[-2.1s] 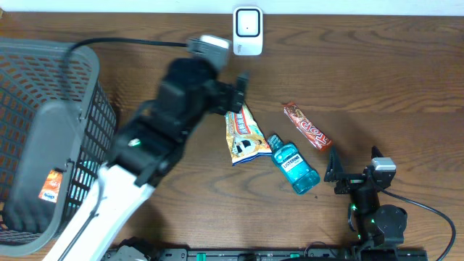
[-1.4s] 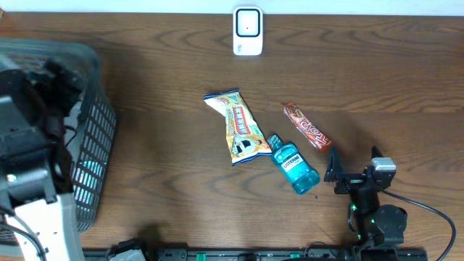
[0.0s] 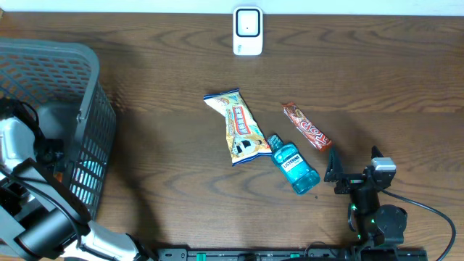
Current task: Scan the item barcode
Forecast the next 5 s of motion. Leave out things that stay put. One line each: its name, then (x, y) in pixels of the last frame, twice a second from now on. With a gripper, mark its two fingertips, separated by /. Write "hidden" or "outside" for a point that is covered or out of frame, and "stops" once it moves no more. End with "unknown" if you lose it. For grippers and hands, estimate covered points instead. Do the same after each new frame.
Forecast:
small orange packet: (51, 186) hidden hidden hidden (67, 54) (162, 87) (198, 113) (218, 137) (230, 145) stops
robot's left gripper: (48, 189)/(54, 163) (55, 188)/(58, 174) (51, 179)/(52, 178) (11, 114)/(12, 112) (77, 59)/(79, 58) (179, 87)/(180, 87) (204, 120)/(205, 120) (223, 134)/(225, 134) (209, 127)/(244, 123) (173, 107)/(216, 104) (145, 96)/(192, 94)

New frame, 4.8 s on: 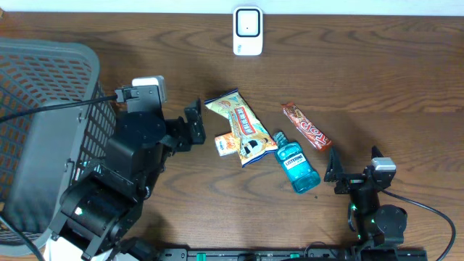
pale teal wipes pack: hidden hidden hidden hidden hidden hidden hidden hidden hidden (61, 100) (170, 109)
robot's left gripper: (151, 103)/(197, 100) (128, 81)/(178, 76) (33, 104)/(71, 68) (21, 160)/(26, 115) (50, 173)/(54, 135) (74, 189)/(82, 155) (78, 190)/(88, 158) (89, 182)/(90, 179) (48, 144)/(49, 141) (64, 100)/(65, 97) (168, 106)/(172, 104)

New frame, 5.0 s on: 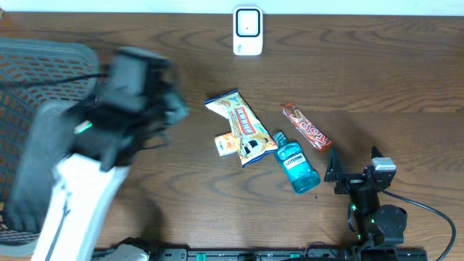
pale teal wipes pack: (170, 109) (233, 154) (246, 158) (260, 162) (259, 167) (259, 171) stops
robot's left gripper: (168, 106)/(172, 104) (239, 150)/(242, 149) (270, 160)/(273, 159) (254, 158)/(279, 151) (239, 146)/(269, 139) (175, 33)/(219, 11) (51, 23)/outside (16, 96)/(78, 78) (34, 149)/(101, 150) (67, 159)/(130, 175) (62, 206)/(130, 232)
robot's right gripper: (333, 147)/(371, 147) (333, 147)/(371, 147) (333, 147)/(371, 147) (333, 147)/(371, 147) (333, 147)/(371, 147) (333, 147)/(371, 147) (333, 147)/(371, 147) (333, 147)/(371, 147) (336, 146)/(374, 147) (310, 158)/(336, 149) (288, 192)/(299, 172)

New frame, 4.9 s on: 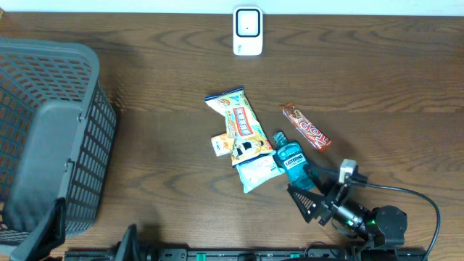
pale teal wipes pack: (259, 171) (259, 171) (259, 171) (259, 171) (259, 171) (259, 171) (260, 170) (261, 168) hidden (257, 158) (252, 150)
robot's left gripper: (64, 197)/(131, 222) (56, 229)/(130, 253) outside/(71, 251) outside (23, 215)/(94, 213) (85, 177)/(143, 190) (88, 176)/(145, 190) (90, 176)/(147, 189) (92, 175)/(147, 188) (124, 154)/(167, 167) (132, 154)/(173, 168)
robot's right gripper: (290, 188)/(303, 169) (287, 201)/(294, 179) (288, 195)/(297, 176) (295, 166)/(321, 157) (251, 173)/(282, 159) (230, 170)/(258, 160) (242, 171)/(264, 168) (254, 174)/(254, 174) (246, 161)/(246, 161) (241, 151)/(241, 151) (248, 150)/(248, 150)

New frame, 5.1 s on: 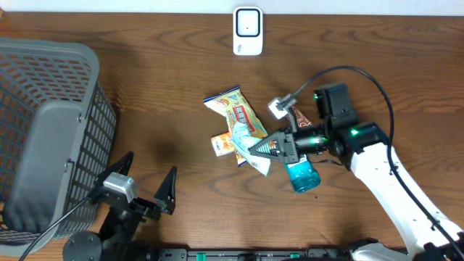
pale teal wipes pack: (251, 148) (257, 149) (257, 147) (258, 147) (258, 147) (258, 147) (276, 132) (299, 114) (290, 61) hidden (255, 5)
robot's left gripper: (134, 153)/(174, 167) (150, 151)/(187, 172) (140, 144)/(178, 158) (145, 146)/(179, 154) (142, 148)/(176, 153) stops
robot's right gripper: (252, 150)/(252, 150) (261, 150)/(261, 150) (260, 148)/(260, 148) (261, 146)/(261, 146) (261, 145)/(261, 145) (261, 145)/(261, 145) (265, 147)/(265, 147) (294, 123)/(294, 123) (290, 75)/(290, 75) (260, 18)/(260, 18) (250, 11)/(250, 11)

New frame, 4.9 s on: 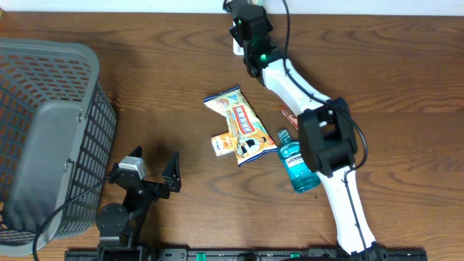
pale teal wipes pack: (254, 4) (259, 8) (286, 4) (433, 54) hidden (436, 107) (436, 107) (436, 107) (437, 108) (441, 110) (443, 111)
robot's right gripper: (248, 10)/(248, 10) (251, 15)/(251, 15) (287, 13)/(287, 13) (420, 61)/(420, 61) (463, 118)/outside outside (390, 35)/(427, 47) (397, 90)/(397, 90) (432, 119)/(432, 119) (448, 127)/(448, 127) (447, 77)/(447, 77)

